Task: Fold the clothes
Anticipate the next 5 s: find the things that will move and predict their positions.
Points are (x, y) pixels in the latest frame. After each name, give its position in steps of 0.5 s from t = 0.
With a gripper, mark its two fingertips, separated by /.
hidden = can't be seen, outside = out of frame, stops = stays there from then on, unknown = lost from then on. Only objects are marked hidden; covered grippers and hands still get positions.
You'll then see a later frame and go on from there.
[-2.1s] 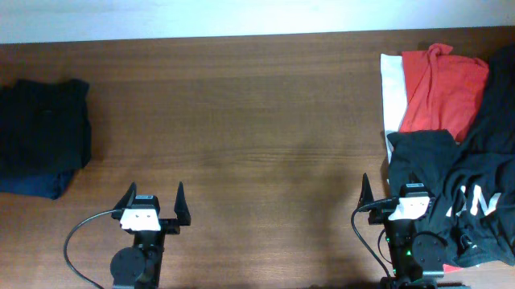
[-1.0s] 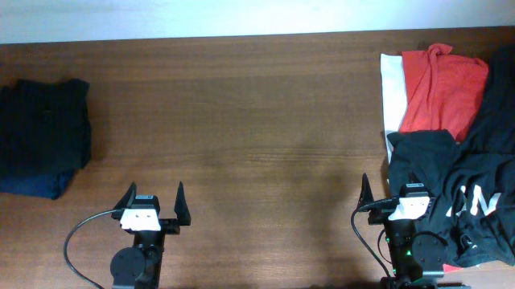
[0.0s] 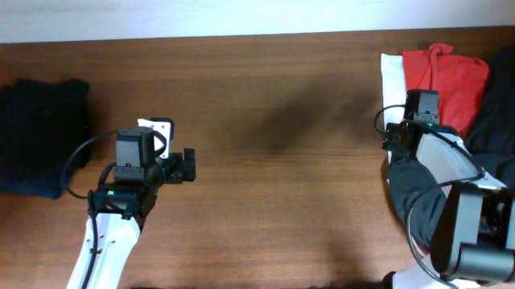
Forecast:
dark green Nike T-shirt: (464, 181) (419, 173) (374, 164) (339, 156) (314, 144) (270, 126) (262, 133) (274, 146) (253, 151) (245, 146) (235, 136)
red T-shirt with white lettering: (447, 128) (413, 130) (378, 131) (350, 132) (352, 137) (356, 144) (356, 144) (418, 167) (422, 175) (429, 175) (444, 170)
white garment: (426, 144) (418, 165) (409, 186) (402, 202) (401, 202) (400, 202) (400, 202) (480, 189) (490, 199) stops
robot's left gripper: (151, 154)/(191, 155) (150, 149)/(191, 150) (150, 149)/(191, 150) (181, 150)/(216, 155) (261, 177)/(261, 177) (95, 97)/(95, 97) (123, 111)/(123, 111) (105, 109)/(105, 109) (106, 107)/(106, 107) (107, 108)/(107, 108) (95, 47)/(95, 47)
robot's right gripper: (395, 139)/(426, 145) (442, 102)/(442, 102) (332, 32)/(333, 30) (364, 76)/(409, 76) (385, 86)/(430, 90) (387, 93)/(430, 97) (319, 157)/(323, 157) (472, 198)/(476, 201) (361, 170)/(369, 171) (469, 192)/(477, 198) (418, 125)/(429, 131)

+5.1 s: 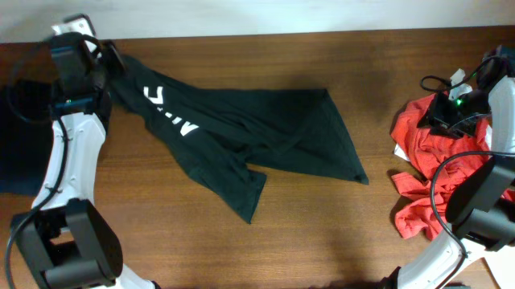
dark green Nike T-shirt: (233, 134) (225, 130) (225, 130) (220, 134) (215, 136) (214, 136) (216, 103) (222, 42) (225, 12) (239, 94) (247, 121)
robot's left gripper: (91, 53)/(114, 46) (184, 191)/(209, 177) (197, 187)/(217, 175) (197, 185)/(197, 185) (134, 185)/(134, 185) (134, 185)/(134, 185) (95, 105)/(95, 105) outside outside (144, 162)/(144, 162) (118, 197)/(118, 197)
robot's right gripper: (417, 126)/(428, 132) (415, 126)/(429, 133) (415, 126)/(429, 133) (415, 129)/(430, 136) (342, 177)/(358, 187) (348, 181)/(365, 193) (381, 97)/(381, 97) outside outside (403, 152)/(403, 153) (401, 185)/(402, 185)

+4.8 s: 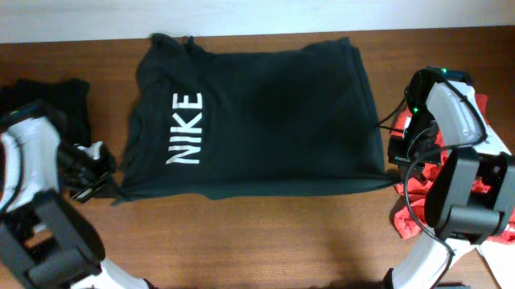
dark green Nike T-shirt: (251, 123) (241, 117) (243, 115) stops
robot's left gripper: (132, 197)/(132, 197) (125, 143)/(125, 143) (141, 139)/(152, 134) (181, 180)/(196, 181) (192, 181)/(202, 183) (194, 179)/(201, 179) (164, 95)/(194, 98) (163, 156)/(179, 151) (125, 121)/(155, 111) (149, 168)/(158, 165) (149, 168)/(158, 165)
robot's right gripper: (401, 182)/(401, 182) (386, 136)/(387, 136) (370, 128)/(377, 130) (364, 152)/(371, 154) (364, 152)/(371, 154) (364, 152)/(371, 154) (364, 153)/(371, 155) (364, 153)/(371, 155) (364, 153)/(371, 155) (361, 133)/(371, 136) (368, 130)/(373, 131)

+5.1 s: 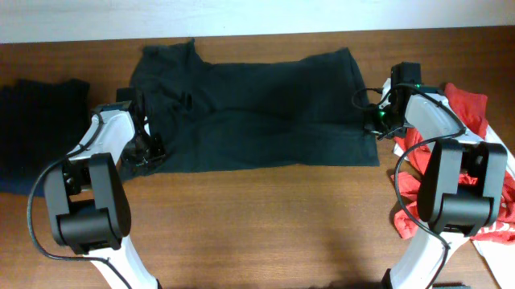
dark green Nike T-shirt: (245, 112) (245, 112) (246, 111) (246, 112) (248, 118) (250, 125) (251, 132) (251, 139) (248, 161) stops
robot's left gripper: (149, 168)/(158, 165) (149, 168)/(158, 165) (149, 169)/(158, 166) (149, 170)/(159, 167) (127, 214)/(133, 212) (119, 199)/(137, 190) (112, 204)/(130, 195) (121, 209)/(121, 209) (94, 176)/(114, 164) (137, 84)/(158, 76) (162, 82)/(162, 82)
robot's right gripper: (368, 130)/(373, 131) (370, 130)/(372, 131) (355, 126)/(358, 127) (372, 135)/(377, 136) (375, 192)/(379, 193) (376, 158)/(395, 162) (371, 174)/(390, 178) (374, 195)/(375, 195) (380, 151)/(403, 157) (375, 141)/(402, 147) (374, 92)/(403, 97)

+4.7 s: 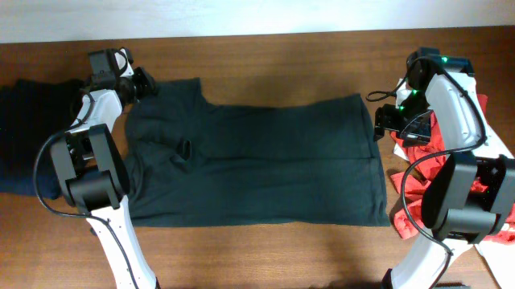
dark green Nike T-shirt: (248, 161) (249, 162) (249, 163) (249, 176) (249, 187) (249, 189) (252, 190) (253, 190) (250, 190) (245, 191) (239, 191)
robot's left gripper: (150, 82)/(155, 79) (168, 89)/(168, 89) (167, 94)/(167, 94) (136, 140)/(136, 140) (132, 169)/(132, 169) (139, 210)/(139, 210) (132, 221)/(132, 221) (146, 184)/(146, 184) (128, 157)/(146, 150) (127, 174)/(128, 174) (101, 193)/(101, 193)
robot's right gripper: (375, 140)/(402, 145) (359, 77)/(384, 82) (353, 96)/(357, 97) (390, 131)/(390, 131) (391, 167)/(391, 168) (385, 204)/(387, 205) (382, 171)/(385, 172) (378, 165)/(382, 166) (376, 164)/(384, 166) stops

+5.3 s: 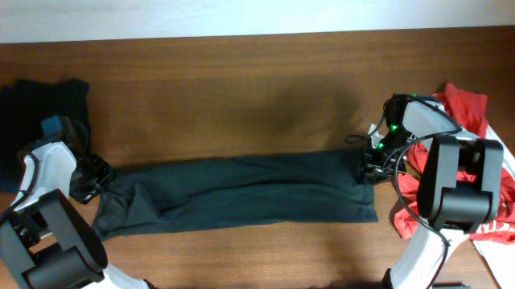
dark green Nike T-shirt: (238, 192) (248, 158) (250, 158) (246, 161) (253, 156) (254, 156) (254, 156) (254, 156) (254, 156) (254, 154) (254, 150)
robot's left gripper: (103, 192)/(103, 192) (118, 152)/(118, 152) (118, 147)/(130, 135) (106, 157)/(106, 157) (109, 152)/(122, 136) (168, 167)/(188, 162) (169, 186)/(169, 186) (157, 171)/(165, 169) (152, 130)/(154, 130) (190, 162)/(190, 162) (172, 170)/(181, 167)
robot's right gripper: (359, 181)/(369, 184) (372, 132)/(372, 132) (377, 139)/(377, 139) (379, 142)/(379, 142) (384, 128)/(392, 132) (384, 140)/(395, 144) stops

